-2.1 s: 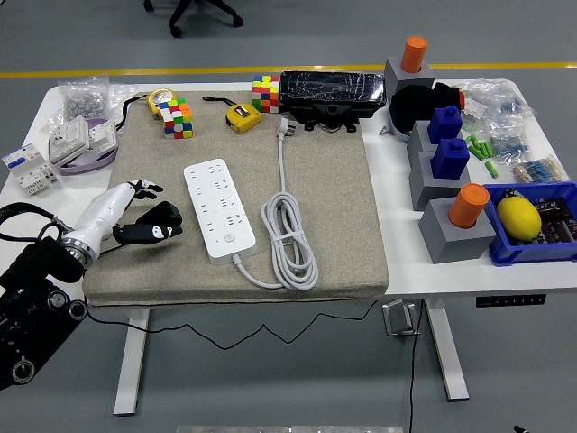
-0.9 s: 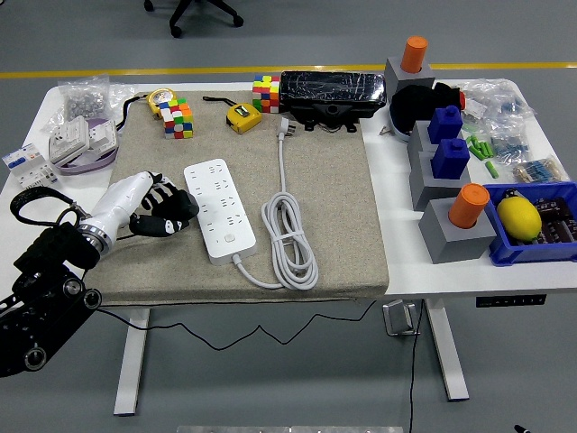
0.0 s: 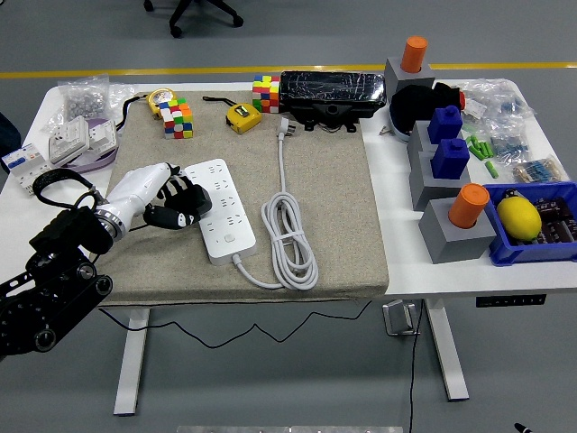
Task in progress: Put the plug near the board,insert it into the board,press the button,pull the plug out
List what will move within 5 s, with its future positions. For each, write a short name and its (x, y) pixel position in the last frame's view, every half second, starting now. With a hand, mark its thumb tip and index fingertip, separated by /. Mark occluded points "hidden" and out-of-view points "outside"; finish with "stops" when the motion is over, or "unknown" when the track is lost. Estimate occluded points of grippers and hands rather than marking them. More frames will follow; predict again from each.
left robot hand: (197, 218)/(194, 189) (197, 218)/(194, 189) (196, 220)/(192, 190) (198, 220)/(192, 186) (210, 216)/(196, 171) (213, 212)/(194, 160) (208, 246)/(187, 195) (215, 243)/(195, 194) (224, 238)/(205, 192) (235, 234)/(218, 191) (247, 225)/(231, 184)
human hand: outside outside (19, 14)/(28, 10) outside (74, 14)/(83, 11) (75, 15)/(83, 13) (71, 13)/(78, 14) (63, 34)/(71, 44) (114, 92)/(128, 108) (201, 142)/(220, 158) (204, 149)/(225, 165)

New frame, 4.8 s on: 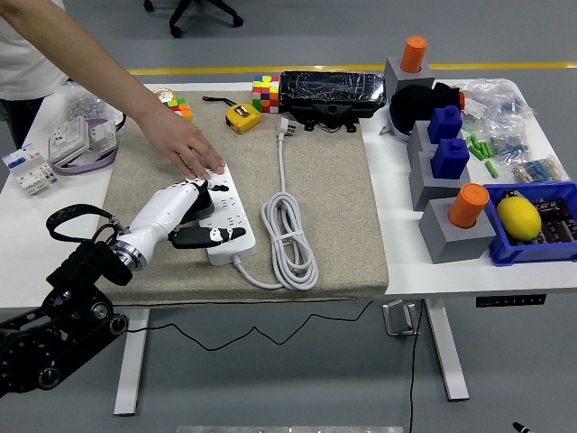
left robot hand: (245, 231)/(229, 189) (250, 216)/(234, 177) (234, 244)/(218, 198) (222, 240)/(202, 194) (232, 235)/(213, 193) (247, 230)/(230, 188) (266, 241)/(251, 199) (258, 275)/(241, 227) (250, 275)/(231, 234) (247, 278)/(229, 236) (250, 273)/(232, 231)

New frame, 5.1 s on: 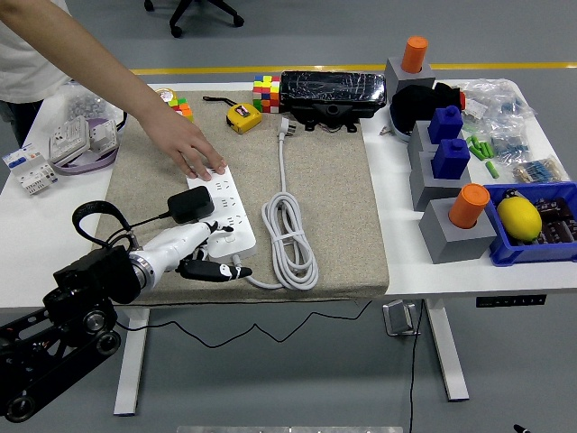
left robot hand: (252, 272)/(233, 229) (253, 200)/(239, 172) (252, 201)/(237, 180) (252, 264)/(236, 230) (247, 270)/(231, 236) (247, 273)/(232, 238) (244, 209)/(230, 181) (221, 184)/(209, 167) (213, 200)/(198, 171) (212, 217)/(196, 175) (209, 216)/(197, 187)

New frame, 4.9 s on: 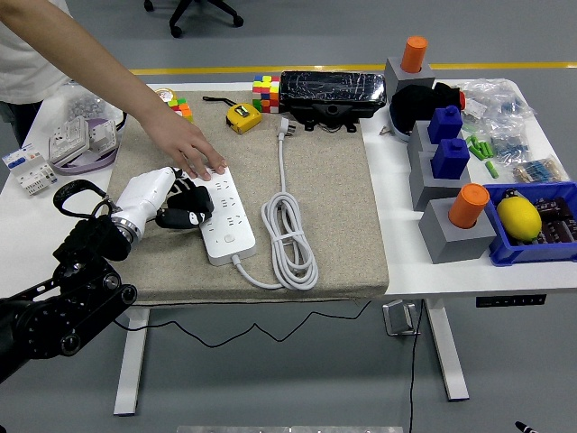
black power adapter: (190, 205) (193, 202) (180, 196) (158, 210) (155, 214) stops
left robot hand: (208, 216)/(196, 188) (211, 215)/(200, 184) (197, 208)/(188, 180) (176, 222)/(164, 193) (170, 216)/(156, 188) (155, 174)/(131, 148) (114, 137)/(98, 133) (94, 140)/(88, 141) (95, 133)/(90, 135) (97, 137)/(92, 140) (100, 136)/(94, 139)
right robot hand: (516, 423)/(545, 431) (517, 426)/(545, 431) (517, 428)/(545, 431) (514, 426)/(543, 431) (515, 427)/(544, 431) (515, 426)/(544, 431) (515, 423)/(544, 431) (513, 410)/(551, 430) (514, 410)/(551, 429) (514, 414)/(552, 431) (513, 414)/(551, 431)
human hand: (205, 149)/(226, 165) (206, 149)/(227, 165) (205, 149)/(226, 166) (79, 55)/(88, 67) (62, 4)/(68, 8) outside outside outside outside outside outside

